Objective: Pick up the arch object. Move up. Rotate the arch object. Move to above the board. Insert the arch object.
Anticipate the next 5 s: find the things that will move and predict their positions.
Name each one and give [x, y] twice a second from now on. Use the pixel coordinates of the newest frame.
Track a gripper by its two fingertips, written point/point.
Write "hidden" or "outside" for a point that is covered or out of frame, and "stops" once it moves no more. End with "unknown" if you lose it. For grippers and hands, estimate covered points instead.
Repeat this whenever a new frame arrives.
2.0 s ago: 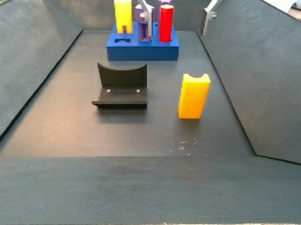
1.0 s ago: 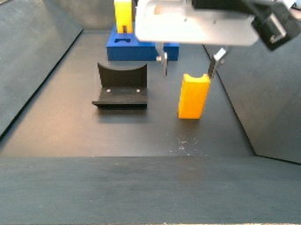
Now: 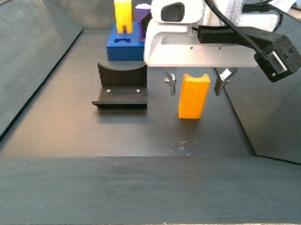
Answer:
yellow arch block: [194, 96] [195, 96] [196, 96] [197, 92] [200, 73] [206, 44] [212, 12] [213, 7] stops
gripper: [175, 93]/[214, 93] [186, 93]/[204, 93] [187, 93]/[204, 93] [185, 91]/[203, 90] [190, 73]/[209, 73] [195, 39]/[214, 39] [203, 2]/[222, 3] outside outside/[224, 0] outside/[223, 1] outside/[221, 1]

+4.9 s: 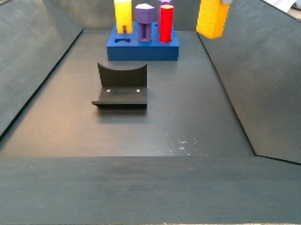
yellow arch block: [214, 8] [214, 8] [214, 8] [213, 8] [213, 8] [214, 8] [214, 8] [212, 25] [206, 50] [201, 69] [199, 76]
gripper: outside/[221, 1] outside/[218, 1] outside/[214, 1] outside/[211, 0] outside outside outside [219, 20]/[201, 20] [213, 46]/[196, 46] [208, 65]/[192, 65] [205, 72]/[191, 73]

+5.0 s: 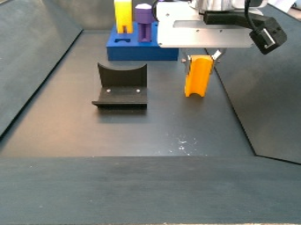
gripper: [205, 72]/[191, 73] [216, 64]/[182, 64] [222, 45]/[186, 45] [219, 44]/[188, 50] [214, 42]/[193, 53] [208, 40]/[199, 54] [202, 39]/[207, 56] [197, 39]/[213, 55] [191, 40]/[218, 54] [188, 42]/[222, 52] [186, 44]/[223, 50]

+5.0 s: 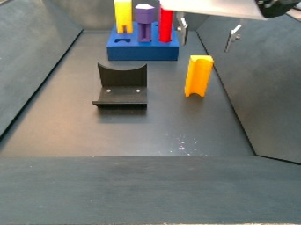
yellow arch block: [199, 76] [199, 76] [199, 76] [200, 76] [200, 62] [201, 40] [203, 15] hidden hidden hidden hidden
gripper: [186, 44]/[223, 50] [186, 46]/[223, 48] [185, 59]/[220, 59] [189, 74]/[209, 74] [191, 61]/[206, 61] [191, 38]/[208, 39] [193, 7]/[212, 8] outside outside outside outside

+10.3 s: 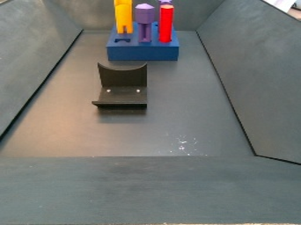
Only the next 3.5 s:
yellow arch block: [122, 1] [117, 2] [118, 9] [119, 16] [120, 23] [121, 25] [119, 30] [119, 32]
gripper: outside outside [107, 7]/[120, 7] [108, 15]/[120, 15] [114, 20]/[126, 19] [115, 21]/[127, 21] [113, 29]/[125, 29] [114, 31]/[125, 30]

